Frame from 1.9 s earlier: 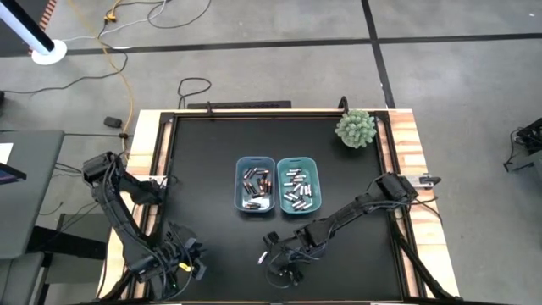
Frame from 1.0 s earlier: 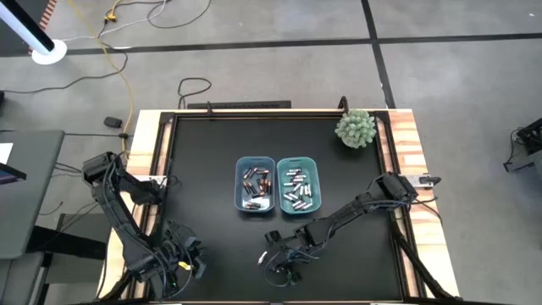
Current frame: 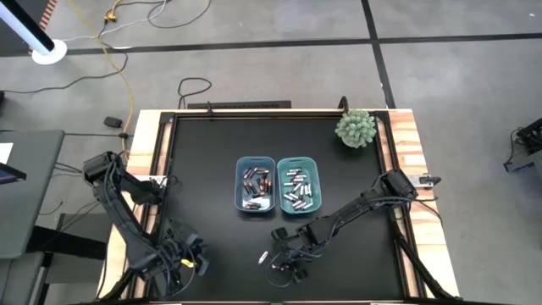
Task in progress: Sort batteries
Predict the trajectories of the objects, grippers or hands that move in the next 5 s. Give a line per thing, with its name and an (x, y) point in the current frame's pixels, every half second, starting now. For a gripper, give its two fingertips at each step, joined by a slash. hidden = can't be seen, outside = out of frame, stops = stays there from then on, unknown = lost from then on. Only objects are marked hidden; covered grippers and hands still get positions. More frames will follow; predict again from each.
left gripper: (191, 234)/(205, 248) (194, 230)/(207, 244) (196, 227)/(209, 239) (196, 224)/(209, 237) (196, 221)/(209, 234) (196, 220)/(209, 233) (199, 220)/(211, 232) (215, 220)/(227, 235) (233, 222)/(242, 237) (254, 237)/(263, 250) (261, 248)/(272, 259)
right gripper: (280, 258)/(284, 262) (284, 257)/(287, 261) (284, 251)/(287, 255) (272, 227)/(274, 232) (260, 204)/(261, 208) (256, 195)/(256, 200) (256, 190)/(257, 199) (282, 187)/(284, 198) (327, 206)/(332, 216) (349, 219)/(358, 228) (350, 221)/(360, 230)

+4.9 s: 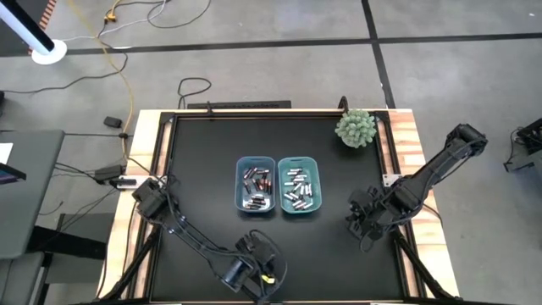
left gripper: (262, 247)/(273, 258) (259, 250)/(271, 261) (259, 253)/(269, 261) (260, 254)/(267, 260) (261, 252)/(266, 256) (283, 214)/(285, 219) (296, 184)/(298, 189) (297, 174)/(300, 178) (296, 173)/(302, 180) (293, 169)/(303, 173) (289, 164)/(297, 172)
right gripper: (350, 220)/(360, 230) (350, 223)/(361, 231) (351, 224)/(361, 233) (351, 225)/(361, 233) (351, 225)/(362, 234) (350, 224)/(360, 232) (347, 218)/(356, 228) (344, 207)/(351, 217) (343, 199)/(348, 210) (351, 202)/(356, 213) (356, 202)/(361, 213)

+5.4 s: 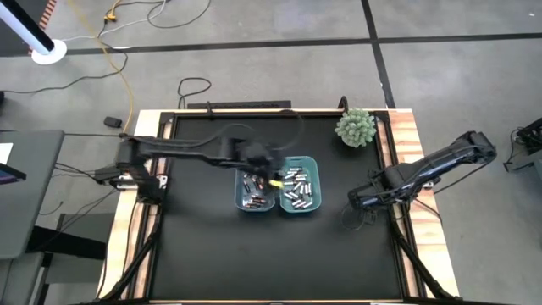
left gripper: (277, 162)/(276, 174) (239, 177)/(237, 186) (218, 176)/(218, 184) (215, 178)/(215, 185) stops
right gripper: (357, 202)/(362, 213) (348, 197)/(352, 208) (340, 187)/(340, 198) (339, 185)/(339, 197) (337, 182)/(336, 194) (334, 180)/(334, 191) (337, 180)/(339, 191) (337, 176)/(338, 187) (336, 171)/(337, 182) (332, 175)/(332, 186) (331, 176)/(331, 187)

